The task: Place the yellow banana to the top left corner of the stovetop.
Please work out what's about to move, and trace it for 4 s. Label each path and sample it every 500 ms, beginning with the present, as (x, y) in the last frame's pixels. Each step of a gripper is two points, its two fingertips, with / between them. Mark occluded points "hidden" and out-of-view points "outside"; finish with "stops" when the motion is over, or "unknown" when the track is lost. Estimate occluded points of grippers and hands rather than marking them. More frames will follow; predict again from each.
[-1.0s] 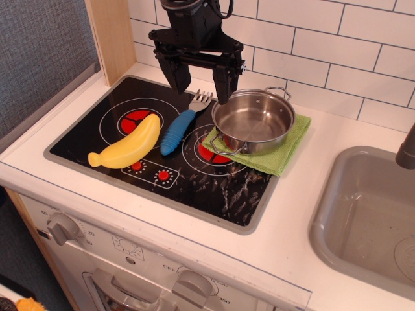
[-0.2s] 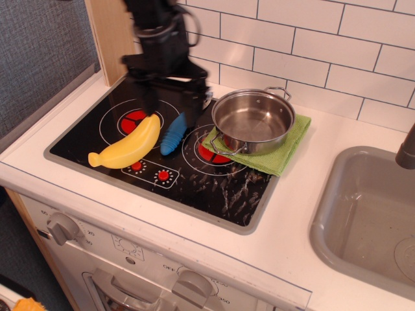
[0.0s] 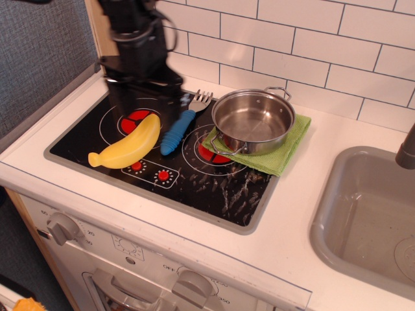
yellow banana: (129, 146) (129, 146) (129, 146) (123, 131) (102, 69) (112, 76) (137, 80) (145, 82) (136, 86)
black robot gripper: (126, 117)/(167, 130) (111, 137)/(152, 155) (97, 158)/(136, 181) (100, 148)/(130, 163) (80, 86)/(114, 98) (91, 93)/(122, 103) (115, 103)/(147, 108) (110, 72)/(147, 80) (101, 59)/(141, 69)

